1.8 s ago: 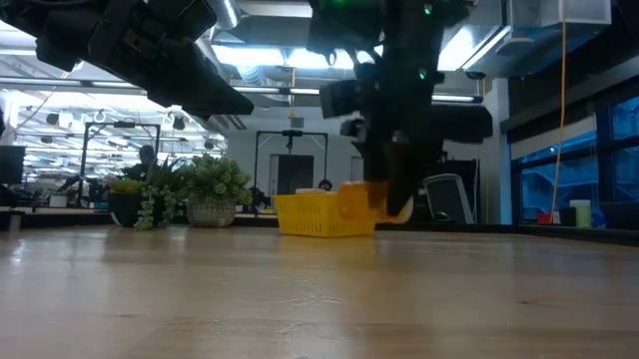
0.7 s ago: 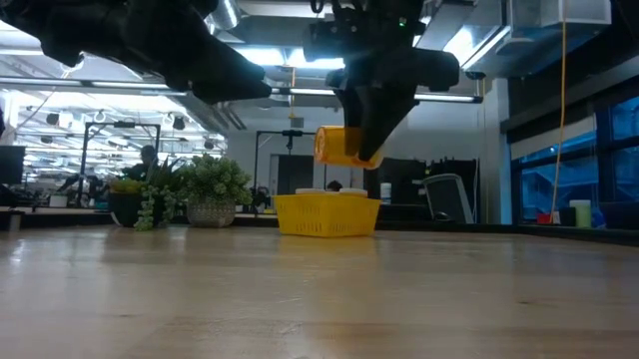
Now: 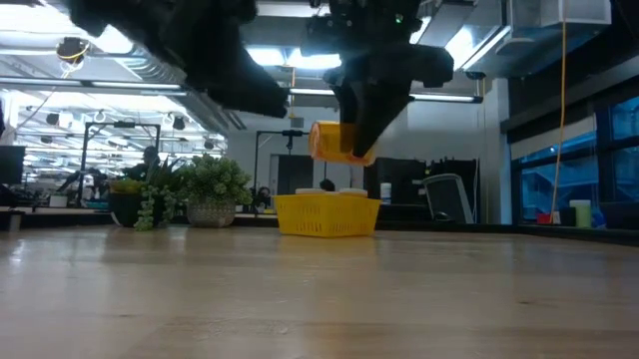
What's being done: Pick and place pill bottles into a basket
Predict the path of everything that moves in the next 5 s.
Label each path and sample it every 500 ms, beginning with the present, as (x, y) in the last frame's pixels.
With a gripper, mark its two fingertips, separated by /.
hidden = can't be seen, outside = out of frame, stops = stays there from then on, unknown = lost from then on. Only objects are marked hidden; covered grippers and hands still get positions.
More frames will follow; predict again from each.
orange pill bottle with white cap: (342, 144) (338, 140) (334, 137) (330, 134) (329, 134) (327, 128) (322, 118) (314, 115) (309, 113) stops
robot's left gripper: (284, 114)/(284, 100) (306, 121)/(314, 114) (315, 126)/(324, 121) (312, 135)/(321, 128) (306, 143)/(314, 137) (307, 126)/(312, 120) (309, 112)/(314, 98) (305, 126)/(312, 111) (306, 124)/(311, 109) (303, 126)/(308, 113) (304, 125)/(306, 114)
robot's right gripper: (357, 157)/(347, 153) (349, 145)/(340, 141) (343, 144)/(334, 140) (341, 144)/(332, 140) (337, 143)/(329, 139) (336, 138)/(328, 133) (334, 132)/(325, 127) (329, 130)/(321, 124) (319, 127)/(312, 120) stops

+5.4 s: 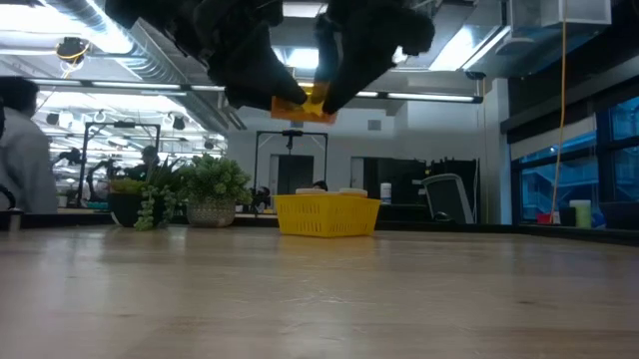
orange pill bottle with white cap: (305, 103) (292, 112) (262, 84) (252, 36) (268, 18) (283, 12) (282, 12) (282, 13) (281, 17) (282, 27) (291, 60)
robot's left gripper: (300, 115)/(302, 104) (289, 121)/(291, 115) (263, 95)/(261, 84) (258, 52)/(253, 35) (273, 28)/(267, 10) (290, 20)/(285, 3) (294, 18)/(289, 1) (295, 20)/(290, 3) (297, 37)/(293, 15) (269, 29)/(262, 3) (236, 57)/(233, 36)
robot's right gripper: (326, 116)/(314, 105) (343, 104)/(334, 98) (332, 98)/(330, 96) (330, 15)/(330, 35) (302, 7)/(303, 31) outside/(289, 9) outside/(288, 2) outside outside/(287, 4) outside/(286, 13) (291, 54)/(296, 65)

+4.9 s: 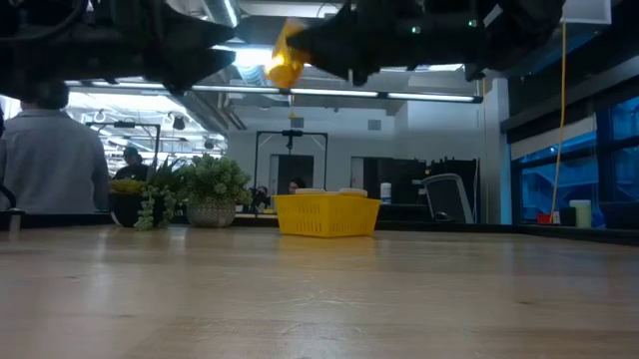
orange pill bottle with white cap: (289, 53) (301, 87) (315, 111) (327, 131) (333, 143) (335, 152) (333, 164) (335, 179) (332, 191) (331, 198) (330, 200)
robot's left gripper: (238, 54)/(234, 33) (237, 68)/(233, 50) (237, 75)/(233, 58) (237, 79)/(233, 61) stops
robot's right gripper: (287, 38)/(291, 50) (292, 83)/(301, 89) (307, 110)/(320, 114) (315, 123)/(328, 127) (323, 138)/(335, 141) (326, 147)/(339, 150) (324, 159)/(337, 162) (324, 174)/(337, 176) (320, 188)/(333, 188) (320, 191)/(333, 191) (322, 196)/(334, 196)

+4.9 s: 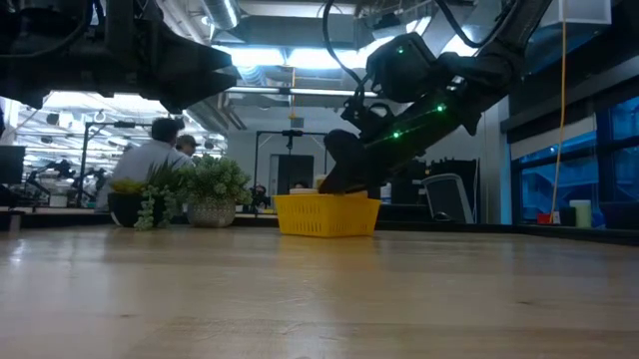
robot's left gripper: (237, 81)/(233, 62) (237, 81)/(233, 62) (237, 81)/(233, 62) (237, 81)/(233, 62) (237, 81)/(233, 62) (237, 79)/(232, 61) (231, 75)/(221, 58) (237, 77)/(237, 76) (204, 53)/(204, 53) (177, 52)/(177, 52) (168, 63)/(168, 63)
robot's right gripper: (319, 192)/(331, 193) (320, 195)/(334, 196) (319, 195)/(335, 195) (316, 193)/(333, 193) (304, 181)/(320, 179) (334, 101)/(340, 103) (371, 85)/(371, 85) (393, 82)/(393, 83) (393, 74)/(393, 75) (394, 71)/(394, 72) (425, 27)/(425, 28)

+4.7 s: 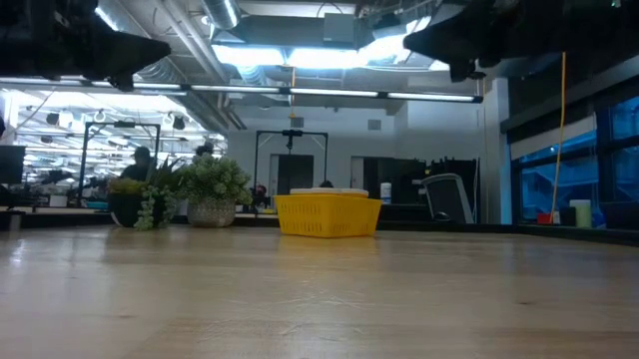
robot's left gripper: (171, 50)/(171, 50) (173, 71)/(173, 71) (176, 90)/(176, 90) stops
robot's right gripper: (403, 43)/(403, 43) (442, 25)/(441, 26) (478, 46)/(477, 47) (525, 43)/(524, 44) (530, 53)/(529, 53) (530, 54)/(529, 55) (529, 62)/(528, 63) stops

